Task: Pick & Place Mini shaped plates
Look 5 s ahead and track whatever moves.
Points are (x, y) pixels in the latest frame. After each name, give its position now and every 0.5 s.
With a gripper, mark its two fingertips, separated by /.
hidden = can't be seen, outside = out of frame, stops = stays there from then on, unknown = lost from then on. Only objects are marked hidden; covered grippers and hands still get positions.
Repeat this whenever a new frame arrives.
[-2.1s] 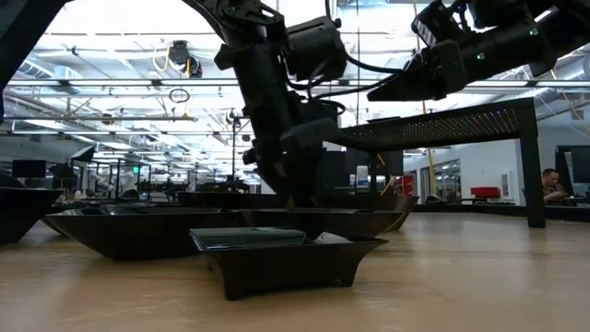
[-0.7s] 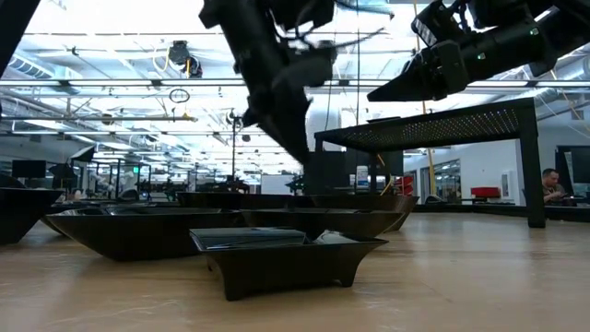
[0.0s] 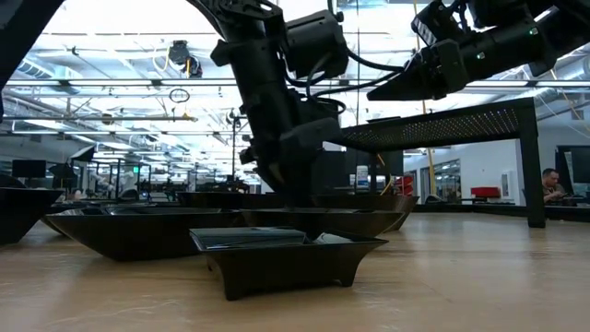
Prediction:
robot's left gripper: (299, 213)/(307, 214) (298, 227)/(306, 228) (299, 225)/(299, 225) (272, 193)/(272, 193) (285, 195)/(290, 197) (280, 224)/(286, 227) (283, 236)/(287, 237) (284, 214)/(284, 214) (269, 162)/(269, 162) (224, 192)/(237, 193) (221, 203)/(224, 205)

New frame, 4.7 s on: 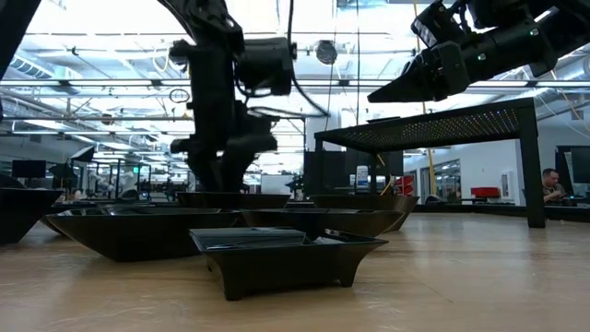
black scalloped mini plate: hidden (230, 188) (222, 187) (214, 186) (209, 189) (204, 196) (200, 202) stops
robot's left gripper: (215, 207)/(228, 211) (230, 177)/(231, 177) (244, 123)/(244, 124) (216, 167)/(217, 167) (202, 181)/(210, 186) (279, 170)/(288, 165) (260, 209)/(264, 212) (258, 216)/(260, 217) (256, 200)/(259, 201) (255, 216)/(258, 217) (257, 214)/(258, 215)

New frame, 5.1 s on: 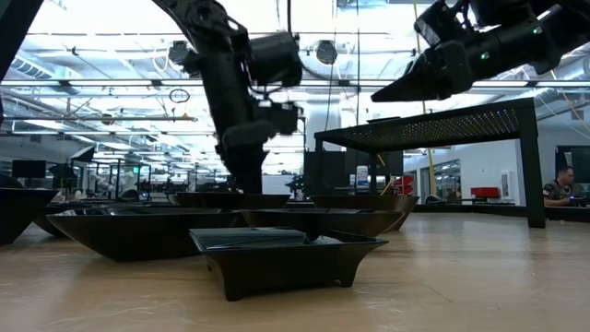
black square mini plate: hidden hidden hidden (379, 104) (382, 110) (384, 121) stops
large glossy black oblong dish: (144, 233) (144, 233) (144, 233) (144, 233) (144, 233) (144, 233) (144, 233) (144, 233) (140, 233) (120, 233) (60, 234)
robot's left gripper: (261, 203)/(261, 203) (319, 71)/(319, 71) (353, 75)/(353, 75) (369, 99)/(369, 98) (372, 96)/(376, 93) (356, 80)/(361, 75) (279, 58)/(283, 54) (247, 90)/(242, 73) (261, 193)/(255, 163) (243, 202)/(232, 168) (174, 207)/(159, 193)
robot's right gripper: (380, 89)/(379, 90) (411, 39)/(409, 42) (420, 36)/(418, 38) (422, 37)/(421, 39) (422, 36)/(421, 39) (424, 41)/(422, 43) (429, 36)/(424, 41) (423, 30)/(419, 35) (418, 39)/(413, 44) stops

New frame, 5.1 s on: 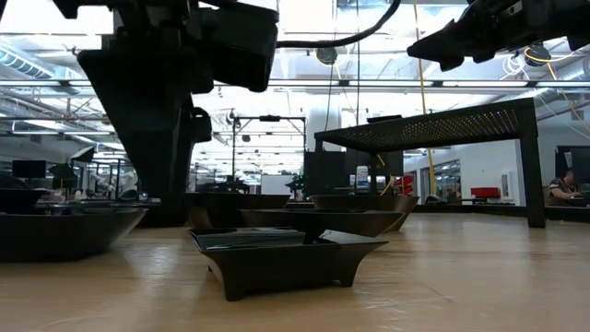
black footed rectangular mini plate: (289, 262) (289, 262) (289, 262) (244, 261) (169, 258) (126, 234) (219, 121) (312, 25) (319, 24) (324, 19) (323, 27)
large glossy black oblong dish: (48, 234) (48, 234) (48, 234) (43, 234) (36, 235) (29, 235) stops
robot's left gripper: (172, 203)/(157, 188) (221, 226)/(209, 200) (207, 234)/(193, 203) (222, 249)/(211, 226) (188, 255)/(183, 250) (164, 251)/(164, 250) (261, 75)/(261, 75) (304, 13)/(304, 13) (310, 10)/(311, 10) (314, 6)/(314, 5) (318, 5)/(319, 5)
robot's right gripper: (417, 40)/(413, 44) (417, 40)/(413, 45) (417, 40)/(413, 45) (417, 40)/(413, 45) (417, 41)/(413, 45) (417, 41)/(413, 45) (415, 35)/(411, 39) (375, 37)/(372, 45) (355, 24)/(359, 38) (344, 26)/(347, 38) (344, 31)/(345, 33)

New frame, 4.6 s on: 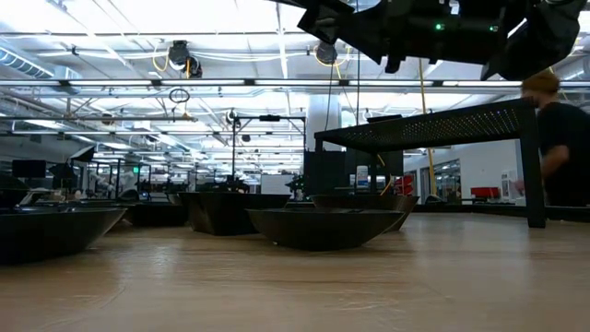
black footed rectangular mini plate: (324, 19) (322, 29) (320, 39) (356, 66) (386, 97) (377, 76) (386, 88) (394, 103) (392, 111) (391, 119) (390, 119)
robot's left gripper: (316, 6)/(316, 6) (323, 1)/(324, 1) outside (300, 15)/(320, 10) (280, 48)/(300, 45) (281, 55)/(301, 52) (285, 65)/(305, 59) (285, 65)/(305, 59) (286, 66)/(306, 59) (285, 66)/(305, 60) (273, 77)/(293, 71)
robot's right gripper: (343, 26)/(346, 37) (345, 33)/(345, 33) (342, 43)/(342, 43) (362, 72)/(362, 72) (397, 100)/(397, 100) (385, 80)/(385, 80) (394, 97)/(394, 97) (396, 105)/(396, 105) (398, 110)/(398, 112) (392, 95)/(391, 98) (425, 105)/(425, 108)

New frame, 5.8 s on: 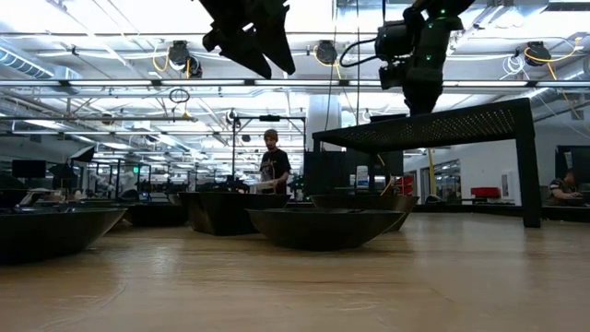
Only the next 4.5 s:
black footed rectangular mini plate: (388, 119) (378, 119) (367, 120) (362, 120) stops
black scalloped mini plate: (199, 204) (199, 204) (199, 204) (199, 204) (199, 204) (198, 204) (201, 200) (234, 162) (268, 66) (273, 46)
robot's left gripper: (273, 77)/(294, 71) (273, 77)/(294, 71) (273, 77)/(294, 71) (272, 80)/(292, 73) (211, 155)/(229, 160) (182, 197)/(199, 200) (181, 210)/(191, 212) (228, 158)/(228, 158) (259, 52)/(259, 53) (262, 34)/(262, 34)
robot's right gripper: (414, 132)/(414, 133) (407, 130)/(408, 132) (392, 123)/(393, 125) (400, 115)/(401, 118) (390, 16)/(388, 21) outside outside/(395, 1) (386, 9)/(382, 15) (339, 40)/(336, 45) (304, 48)/(305, 47)

